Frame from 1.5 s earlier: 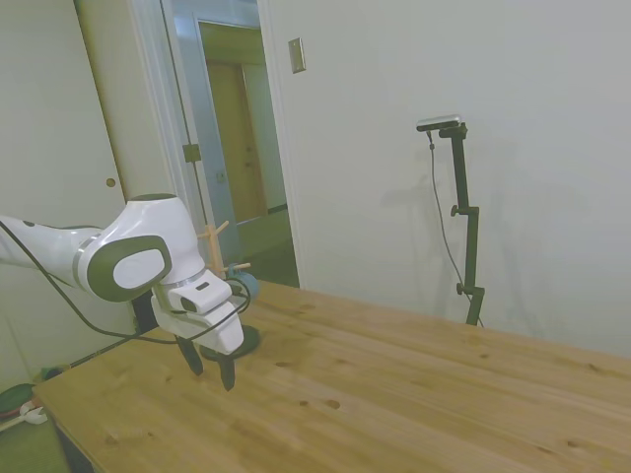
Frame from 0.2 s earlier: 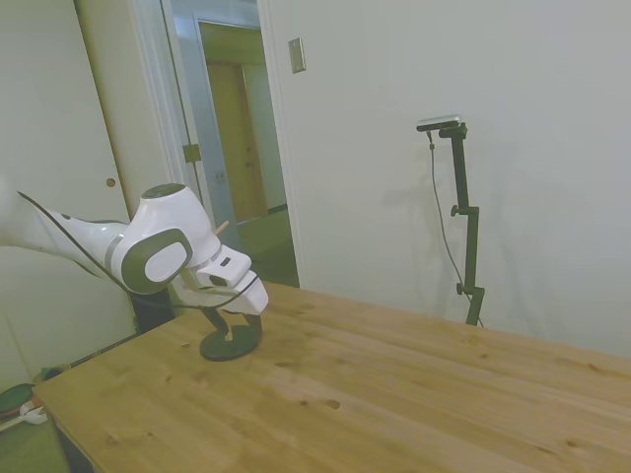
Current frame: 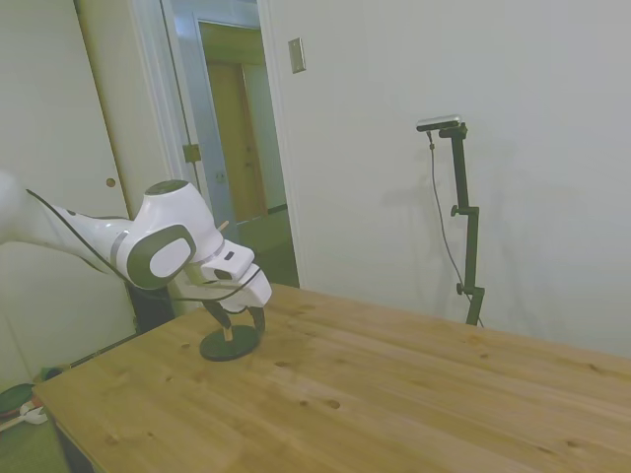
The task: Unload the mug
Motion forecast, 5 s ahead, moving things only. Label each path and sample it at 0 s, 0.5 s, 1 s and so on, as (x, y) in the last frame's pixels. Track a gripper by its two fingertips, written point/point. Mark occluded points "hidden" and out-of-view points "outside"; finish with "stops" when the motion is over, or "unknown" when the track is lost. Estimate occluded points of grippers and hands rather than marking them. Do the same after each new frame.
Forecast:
gripper: (262, 329)/(231, 325) (267, 315)/(235, 312) (267, 315)/(236, 312) (269, 309)/(238, 307) (267, 298)/(235, 299) (270, 297)/(238, 300) (269, 294)/(237, 298) (266, 293)/(234, 299) (262, 293)/(239, 298) (255, 295)/(247, 297) (252, 294)/(251, 294)

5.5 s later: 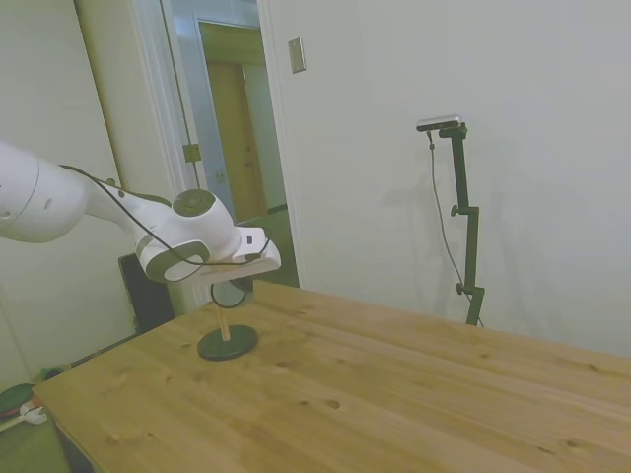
blue enamel mug: (233, 287) (234, 285) (236, 283) (240, 281) (248, 282) (254, 289) (262, 298) (266, 315) (268, 335) (277, 351) (287, 361)
gripper: (250, 290)/(250, 290) (250, 283)/(250, 283) (251, 278)/(251, 278) (257, 276)/(257, 276) (266, 275)/(266, 275) (269, 284)/(269, 284) (282, 290)/(282, 290) (287, 310)/(287, 310) (288, 334)/(288, 334) (294, 352)/(294, 352) (306, 365)/(306, 365)

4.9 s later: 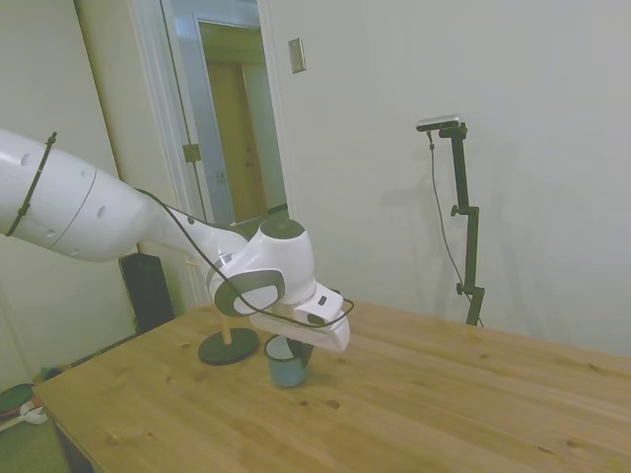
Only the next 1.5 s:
gripper: (304, 363)/(304, 363) (309, 367)/(309, 367) (327, 374)/(293, 363) (315, 354)/(281, 345)

